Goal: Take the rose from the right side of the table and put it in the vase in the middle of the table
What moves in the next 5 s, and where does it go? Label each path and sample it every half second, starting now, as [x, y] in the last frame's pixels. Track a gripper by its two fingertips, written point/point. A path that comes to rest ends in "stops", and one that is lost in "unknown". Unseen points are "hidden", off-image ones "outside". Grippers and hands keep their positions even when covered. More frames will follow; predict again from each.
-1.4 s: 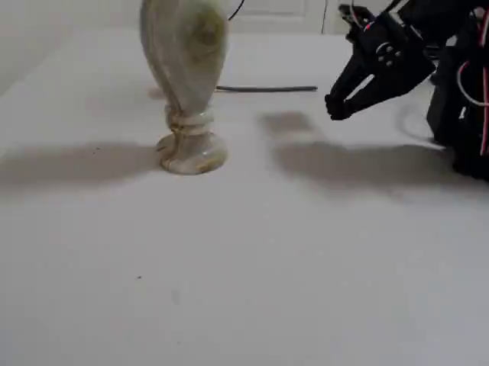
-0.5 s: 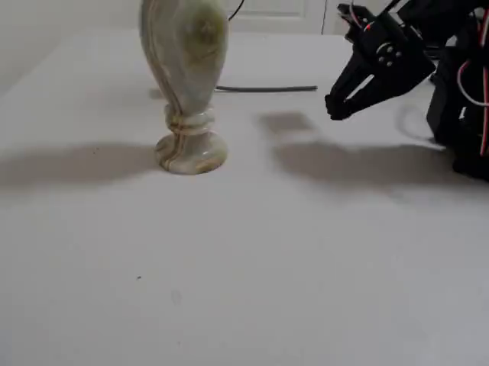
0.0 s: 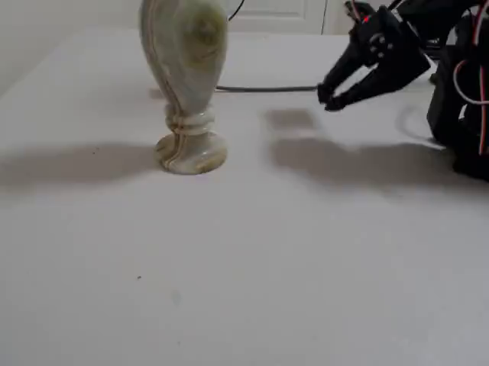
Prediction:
black robot gripper: [320, 99]/[327, 108] [276, 88]/[287, 100] [231, 78]/[248, 91] [186, 67]/[208, 82] [197, 93]/[217, 99] [209, 104]/[219, 107] outside outside outside outside outside

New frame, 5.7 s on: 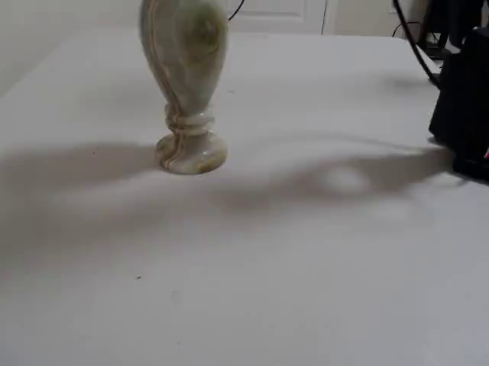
black robot gripper: outside outside outside outside outside outside outside [360, 25]/[361, 34] [343, 105]/[347, 113] [339, 121]/[345, 129] [339, 121]/[345, 129]

